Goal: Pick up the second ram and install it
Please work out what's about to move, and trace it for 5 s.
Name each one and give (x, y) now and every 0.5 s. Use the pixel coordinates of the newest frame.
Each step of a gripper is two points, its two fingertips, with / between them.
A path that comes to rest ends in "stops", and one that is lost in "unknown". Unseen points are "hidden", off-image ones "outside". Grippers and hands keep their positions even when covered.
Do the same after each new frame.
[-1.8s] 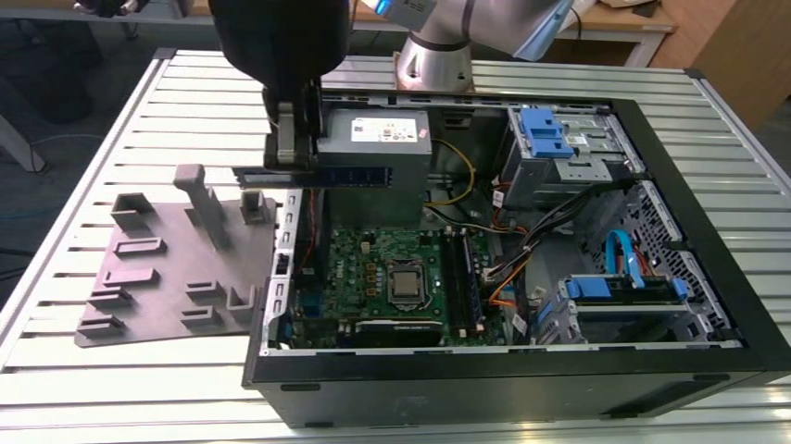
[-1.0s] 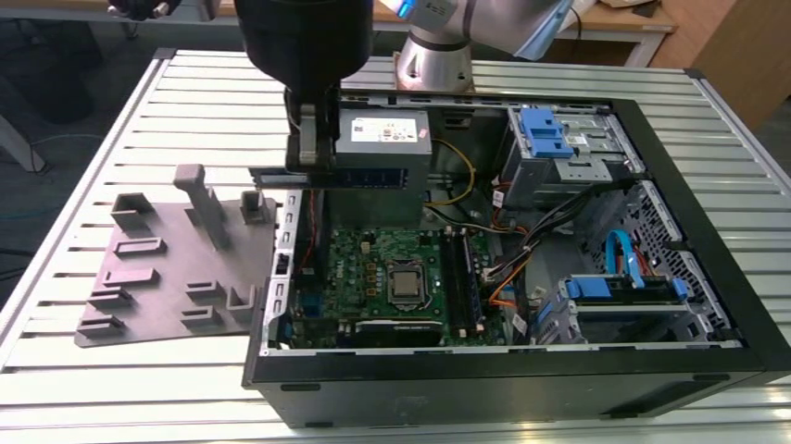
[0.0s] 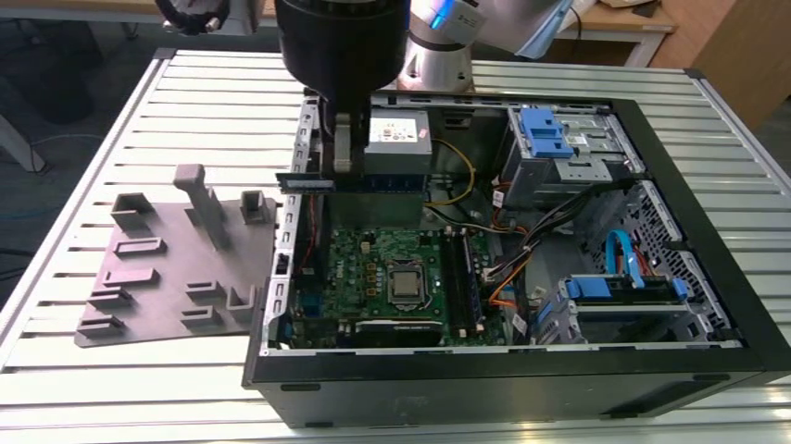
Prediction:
blue RAM stick: (352, 183) (363, 187) (373, 192) (384, 196) (395, 201) (406, 206) (416, 210) (423, 214) (429, 217) (435, 220) (441, 223)
gripper: (347, 181)/(347, 182) (357, 186)/(357, 187) (367, 191)/(367, 192) (378, 196)/(378, 196) (390, 200)/(390, 200) (400, 203)/(400, 204) (409, 207)/(409, 208) (416, 211)/(416, 211) (422, 214)/(422, 215) (428, 217)/(428, 218) (432, 220)/(432, 221)

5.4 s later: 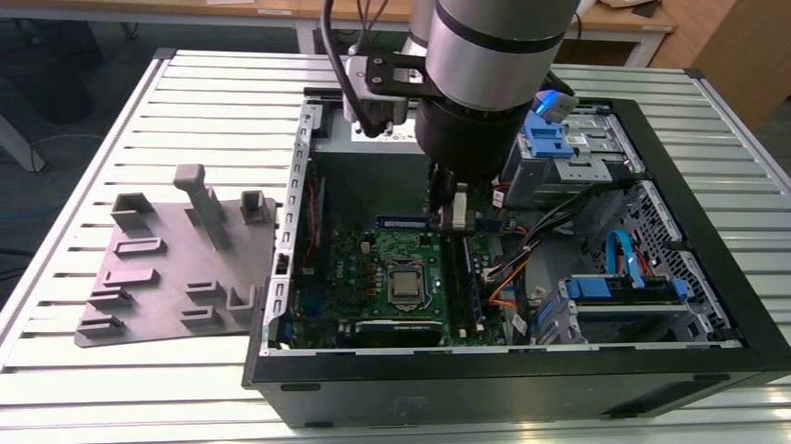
blue RAM stick: (445, 226) (449, 228) (454, 231) (458, 234) (460, 239) (456, 243) (454, 248) stops
gripper: (435, 222)/(435, 223) (440, 225)/(440, 226) (444, 228)/(444, 229) (448, 231)/(448, 232) (449, 235)/(449, 236) (447, 240)/(447, 241) (445, 244)/(445, 245) stops

